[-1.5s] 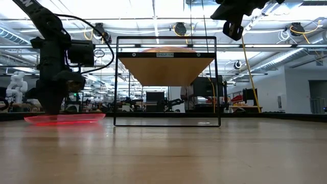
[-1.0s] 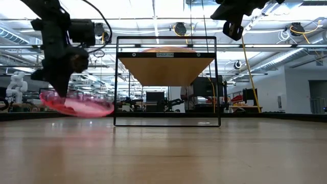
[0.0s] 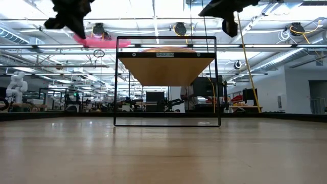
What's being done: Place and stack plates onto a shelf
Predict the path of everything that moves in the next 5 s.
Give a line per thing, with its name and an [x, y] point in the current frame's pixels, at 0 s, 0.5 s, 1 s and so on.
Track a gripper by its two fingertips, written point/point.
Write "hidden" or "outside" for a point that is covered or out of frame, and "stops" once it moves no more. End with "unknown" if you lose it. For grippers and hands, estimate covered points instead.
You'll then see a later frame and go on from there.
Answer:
translucent pink plate: [101, 41] [132, 25] [163, 9] [170, 15] [169, 20] [170, 19] [170, 18] [170, 17] [174, 16] [179, 16] [182, 17]
robot's left gripper: [84, 40]/[84, 40] [119, 17]/[119, 17] [147, 13]/[147, 13] [151, 21]/[151, 21] [150, 23]/[150, 23] [150, 22]/[150, 22] [150, 19]/[150, 19] [152, 18]/[156, 13] [141, 7]/outside [126, 9]/outside [129, 8]/outside
robot's right gripper: [200, 17]/[200, 17] [192, 6]/[193, 9] [195, 1]/[199, 5] [196, 9]/[200, 13] [190, 17]/[193, 20] [189, 23]/[190, 24] [190, 25]/[190, 25] [190, 26]/[190, 26] [193, 27]/[193, 27] [203, 22]/[203, 23] [203, 26]/[203, 26]

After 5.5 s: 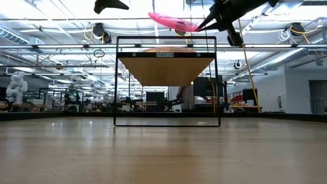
translucent pink plate: [174, 22] [166, 15] [166, 25] [168, 38] [167, 43] [166, 48] [166, 51] [167, 53] stops
robot's left gripper: [130, 8]/outside outside outside outside outside [130, 0]/outside [130, 0]/outside [130, 0]/outside [130, 0]/outside outside outside
robot's right gripper: [197, 32]/[197, 32] [189, 29]/[189, 29] [190, 34]/[190, 34] [194, 47]/[194, 47] [191, 52]/[191, 52] [191, 53]/[192, 54] [190, 51]/[193, 54] [194, 48]/[198, 51] [199, 29]/[200, 34] [194, 4]/[194, 4] outside

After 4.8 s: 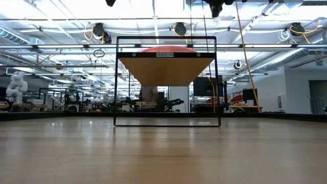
robot's left gripper: outside outside [118, 19]/[118, 19] [110, 40]/[110, 39] [110, 39]/[110, 38] [107, 48]/[107, 48] [98, 48]/[98, 48] [99, 55]/[99, 55] [98, 52]/[98, 52] [96, 57]/[96, 57] [90, 63]/[90, 63]
robot's right gripper: outside outside [200, 23]/[200, 23] [218, 58]/[218, 58] [222, 68]/[222, 68] [224, 70]/[224, 70] [225, 69]/[225, 69] [227, 56]/[227, 56] [234, 64]/[234, 64] [237, 66]/[237, 66] [238, 69]/[238, 69]

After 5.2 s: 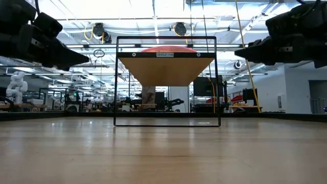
robot's left gripper: [89, 59]/[88, 59] [87, 54]/[87, 54] [87, 56]/[87, 56] [87, 56]/[87, 56] [87, 57]/[87, 57] [87, 56]/[87, 56] [88, 52]/[87, 52] [82, 47]/[81, 47] [79, 44]/[79, 44] [78, 45]/[78, 45] [78, 42]/[78, 41]
robot's right gripper: [238, 59]/[238, 59] [244, 59]/[244, 59] [254, 61]/[254, 61] [260, 62]/[260, 62] [263, 47]/[263, 47] [265, 48]/[265, 48] [259, 52]/[259, 52] stops

